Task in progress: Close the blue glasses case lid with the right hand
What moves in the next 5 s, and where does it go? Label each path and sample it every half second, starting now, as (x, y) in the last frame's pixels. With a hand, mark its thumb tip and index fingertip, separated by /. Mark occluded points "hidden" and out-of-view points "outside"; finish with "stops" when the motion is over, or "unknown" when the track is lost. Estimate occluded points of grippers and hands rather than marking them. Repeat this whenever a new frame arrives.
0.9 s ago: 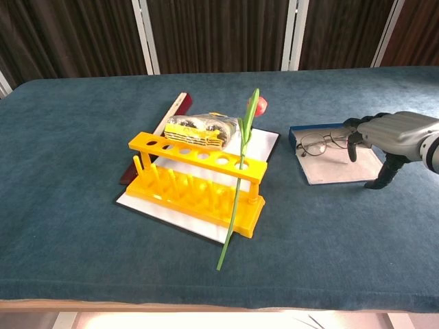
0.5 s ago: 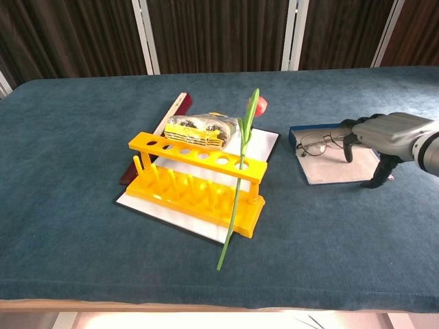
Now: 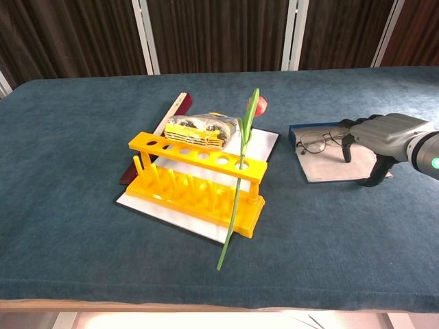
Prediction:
blue glasses case: (336, 152) (336, 150) (331, 142) (329, 136) (329, 136) (330, 135) (338, 127) (349, 117) (354, 114) (355, 117) (355, 117)
thin-framed eyeglasses: (326, 141) (326, 140) (324, 137) (324, 134) (324, 134) (324, 132) hidden hidden hidden hidden hidden
right robot hand: (360, 182)/(348, 161) (361, 178)/(353, 162) (358, 164)/(352, 155) (357, 139)/(350, 134) (357, 147)/(350, 135) (356, 145)/(353, 130) (360, 127)/(359, 111) (367, 113)/(367, 97) (373, 111)/(373, 92) (385, 110)/(383, 77) (386, 116)/(383, 74)

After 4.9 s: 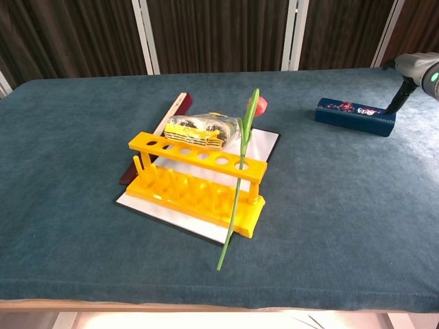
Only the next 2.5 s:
right robot hand: (385, 113)/(384, 69) (386, 129)/(381, 96) (386, 130)/(383, 103) (386, 130)/(382, 103) (388, 132)/(375, 80) outside

